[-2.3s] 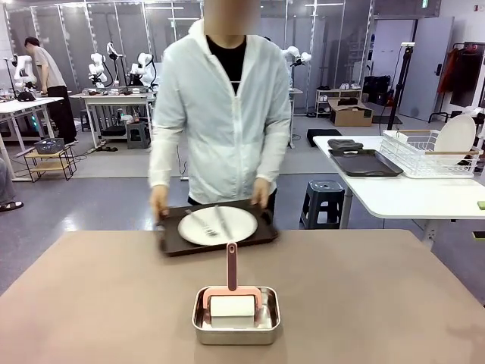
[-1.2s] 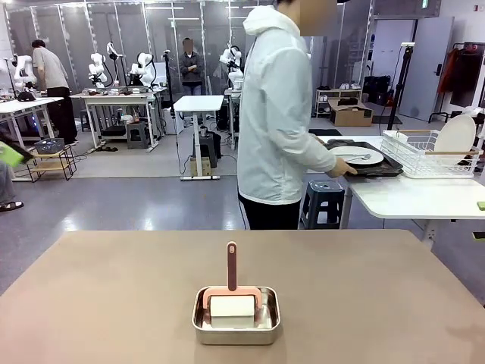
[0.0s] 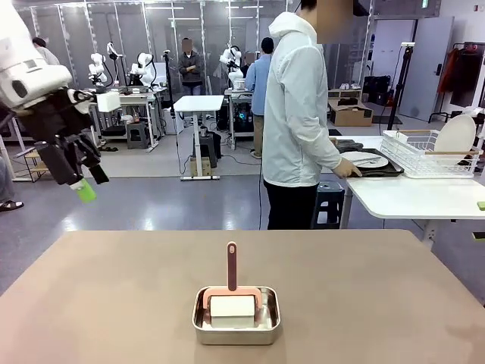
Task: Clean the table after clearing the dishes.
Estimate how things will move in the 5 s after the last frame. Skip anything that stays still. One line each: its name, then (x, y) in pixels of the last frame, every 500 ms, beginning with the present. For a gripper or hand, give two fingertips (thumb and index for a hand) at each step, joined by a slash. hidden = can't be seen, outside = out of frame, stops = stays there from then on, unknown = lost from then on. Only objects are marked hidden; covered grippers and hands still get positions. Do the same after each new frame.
pink lint roller: (232, 287) (232, 287) (232, 287) (232, 287) (232, 287) (232, 287) (232, 287) (232, 287) (232, 287) (230, 265) (215, 217)
metal fork: (365, 163) (365, 163) (365, 163) (365, 163) (367, 139) (370, 122) (369, 120) (364, 118) (372, 112) (392, 116) (396, 135)
dark gray dishcloth: (345, 144) (345, 144) (345, 144) (342, 142) (347, 126) (354, 123) (358, 125) (351, 121) (343, 118) hidden hidden
hand on the left: (361, 174)/(355, 176) (344, 177)/(339, 182) (355, 174)/(352, 179) (366, 162)/(363, 167) (370, 137)/(370, 142) (363, 124)/(363, 130) (356, 121)/(356, 128) (357, 118)/(358, 124) (371, 115)/(373, 120) (392, 115)/(393, 120) (387, 133)/(388, 138)
hand on the right: (335, 141)/(336, 145) (339, 137)/(345, 136) (337, 144)/(343, 143) outside (349, 112)/(355, 111) (350, 116)/(358, 116) (352, 116)/(361, 118) outside outside outside outside
robot's left gripper: (90, 199)/(106, 182) (162, 215)/(173, 198) (203, 223)/(204, 206) (227, 231)/(227, 215) (232, 252)/(234, 237) (230, 270)/(233, 255) (231, 274)/(234, 259) (233, 275)/(234, 269) (233, 276)/(233, 272) (233, 265)/(233, 262) (203, 190)/(202, 189)

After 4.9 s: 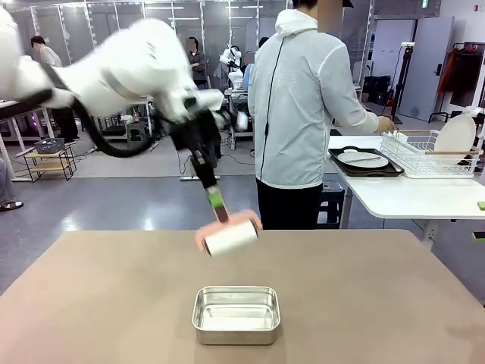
pink lint roller: (225, 221) (175, 202) (176, 203) (174, 216) (169, 240) (163, 263) (154, 273) (124, 272) (76, 268) (59, 265) (57, 264)
metal knife: (362, 159) (362, 159) (359, 148) (361, 135) (362, 132) (361, 129) (356, 126) (362, 122) (389, 116) (395, 129) (395, 139)
dark gray dishcloth: hidden hidden (339, 136) (351, 135) (355, 130) (355, 129) (350, 123) (343, 115) hidden hidden (349, 135)
hand on the left: (394, 127)/(396, 131) (360, 158)/(357, 163) (362, 145)/(360, 151) (359, 130)/(359, 135) (361, 125)/(360, 131) (358, 124)/(358, 131) (351, 125)/(351, 132) (362, 119)/(362, 126) (391, 109)/(392, 116) (396, 110)/(395, 116) (371, 150)/(370, 158)
hand on the right: outside outside outside outside (349, 121)/(355, 124) (349, 120)/(355, 122) (343, 116)/(349, 116) (339, 111)/(345, 110) outside outside outside
robot's left gripper: (218, 204)/(217, 203) (167, 185)/(163, 186) (168, 186)/(164, 187) (164, 201)/(159, 203) (164, 230)/(160, 234) (151, 253)/(147, 257) (147, 261)/(143, 266) (115, 261)/(111, 266) (62, 254)/(56, 257) (50, 252)/(44, 255) (50, 252)/(44, 255)

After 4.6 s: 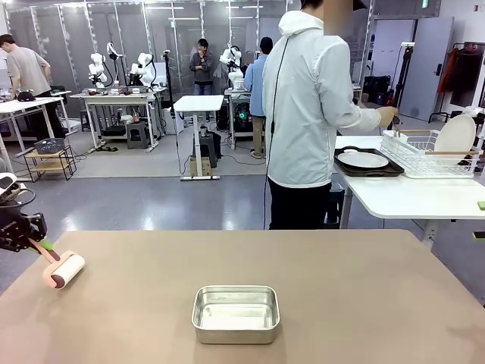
pink lint roller: (57, 264) (57, 264) (59, 261) (33, 240) (17, 228) (15, 227) (12, 226) (58, 205) (129, 187) (150, 207) (173, 226)
white plate: (363, 159) (363, 159) (361, 149) (358, 137) (365, 140) (366, 137) (368, 135) (403, 125) (450, 120) (449, 137) (445, 140)
dark gray dishcloth: hidden (349, 135) (356, 126) (352, 132) (356, 140) (359, 142) (361, 143) (356, 142) (346, 142) (342, 148) (340, 147)
hand on the left: (396, 111)/(395, 117) (365, 160)/(364, 168) (366, 143)/(362, 150) (361, 129)/(358, 137) (370, 128)/(367, 136) (373, 124)/(371, 133) (376, 120)/(374, 129) (411, 110)/(409, 119) (456, 101)/(455, 109) (459, 110)/(461, 117) (444, 124)/(448, 131)
robot's left gripper: (50, 252)/(44, 255) (50, 252)/(44, 255) (51, 245)/(44, 248) (28, 223)/(20, 225) (7, 201)/outside (8, 205)/outside (8, 204)/outside (48, 167)/(41, 165) (132, 176)/(129, 170) (140, 192)/(139, 185) (178, 217)/(179, 210)

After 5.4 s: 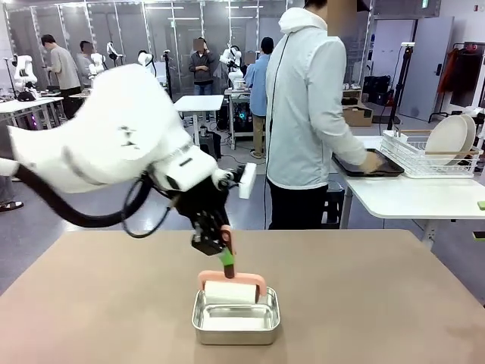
pink lint roller: (231, 273) (235, 271) (237, 283) (236, 283) (237, 284) (238, 287) stops
hand on the left: (380, 162)/(377, 169) (328, 189)/(322, 196) (328, 184)/(322, 190) (331, 182)/(325, 188) (325, 181)/(318, 188) (301, 186)/(293, 191) (251, 190)/(244, 196) (176, 189)/(173, 195) (176, 199)/(175, 206) (194, 212)/(196, 219) (205, 220)/(205, 227)
hand on the right: outside (333, 136)/(339, 138) (331, 143)/(337, 146) (331, 143)/(338, 147) (330, 143)/(336, 147) outside (291, 177)/(290, 184) (268, 193)/(269, 199) (268, 206)/(270, 214) (275, 220)/(277, 228) (291, 225)/(294, 233)
robot's left gripper: (233, 263)/(235, 256) (237, 261)/(239, 255) (240, 272)/(241, 267) (238, 272)/(239, 268) (239, 274)/(241, 264) (238, 265)/(240, 251) (237, 264)/(240, 246) (231, 248)/(233, 230) (231, 250)/(234, 232) (231, 250)/(234, 232) (231, 245)/(232, 227)

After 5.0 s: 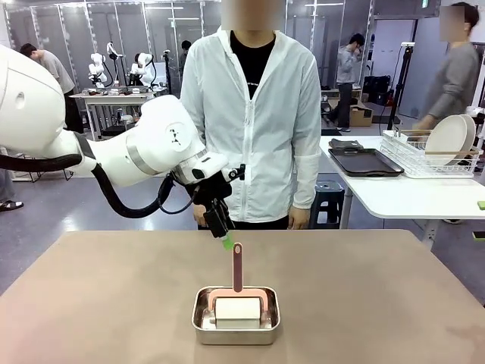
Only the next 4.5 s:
hand on the left: (205, 220)/(205, 227) (184, 224)/(180, 232) (177, 225)/(174, 233) (178, 225)/(174, 233) (180, 224)/(177, 233) (183, 224)/(179, 233) stops
hand on the right: (291, 225)/(294, 233) (262, 225)/(266, 233) (262, 225)/(266, 232) (260, 225)/(264, 231) (261, 224)/(265, 231) (264, 224)/(267, 231) stops
robot's left gripper: (231, 245)/(232, 227) (189, 188)/(186, 181) (99, 172)/(99, 181) (40, 192)/(50, 210) (11, 206)/(21, 229) (13, 207)/(22, 230) (6, 201)/(14, 227) outside/(5, 226) stops

